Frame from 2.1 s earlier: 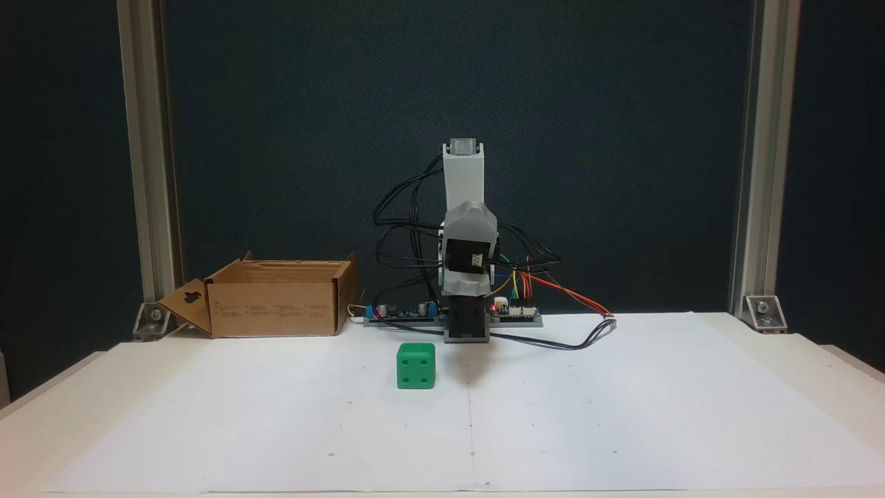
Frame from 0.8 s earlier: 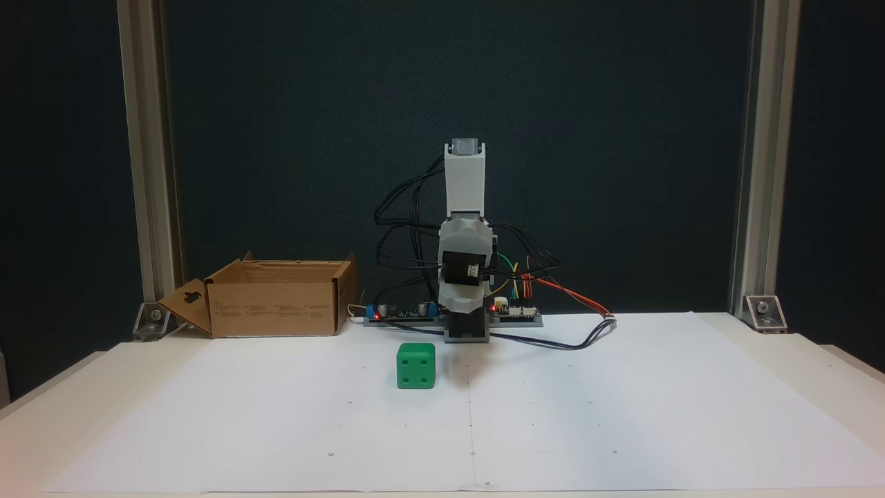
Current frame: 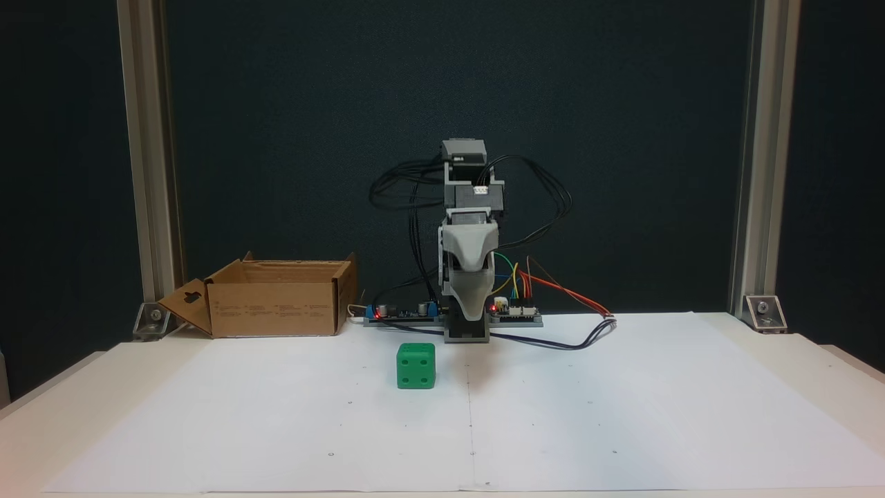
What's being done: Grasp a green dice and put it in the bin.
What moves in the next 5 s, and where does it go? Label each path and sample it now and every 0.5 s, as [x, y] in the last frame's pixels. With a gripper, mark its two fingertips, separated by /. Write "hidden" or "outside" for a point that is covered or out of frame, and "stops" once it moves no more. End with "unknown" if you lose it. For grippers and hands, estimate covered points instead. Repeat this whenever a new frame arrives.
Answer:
robot gripper: [472, 267]/[472, 318] [409, 271]/[437, 288] [398, 275]/[421, 284] [402, 288]/[415, 290] [411, 310]/[420, 305] [413, 334]/[421, 325] [413, 347]/[421, 336] [410, 357]/[420, 344] [408, 367]/[418, 353] [408, 375]/[418, 360] [409, 380]/[418, 364]

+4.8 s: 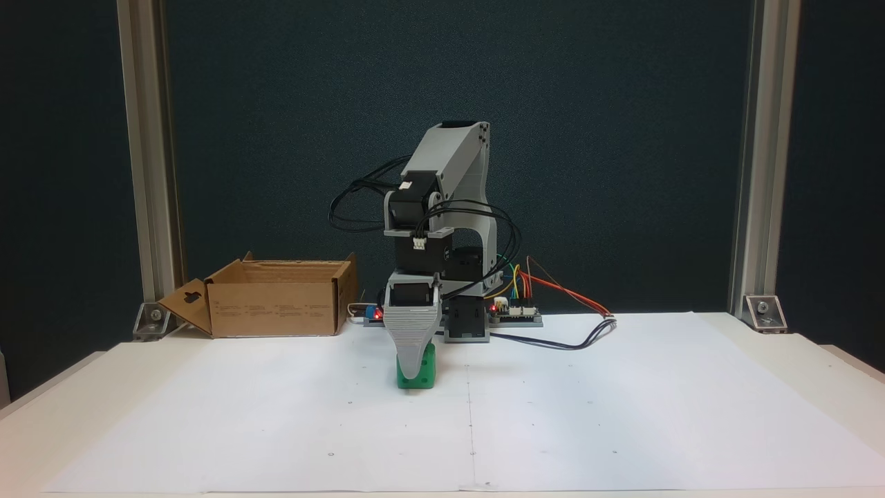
green dice: [416, 365] [416, 365] [416, 364] [417, 361] [405, 304] [354, 266] [289, 230] hidden hidden hidden hidden
robot gripper: [409, 378]/[419, 362] [407, 385]/[417, 367] [405, 389]/[417, 370] [405, 384]/[418, 367] [385, 325]/[411, 313] [327, 281]/[367, 275] [257, 243]/[306, 250] [243, 273]/[300, 274] [197, 225]/[250, 250] [209, 120]/[246, 188] [401, 127]/[409, 213]

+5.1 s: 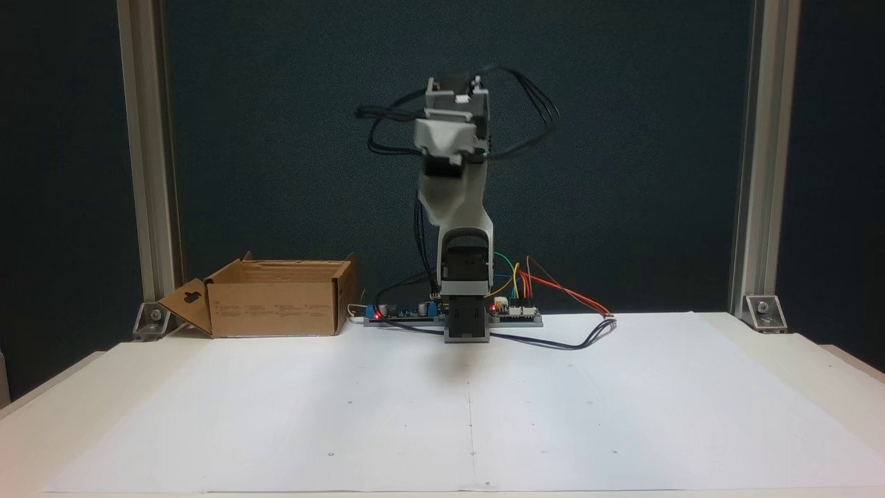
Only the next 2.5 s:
robot gripper: [433, 133]/[437, 220] [470, 163]/[463, 256] [470, 210]/[466, 303] [469, 201]/[464, 287] [468, 213]/[466, 301] [468, 187]/[463, 271]

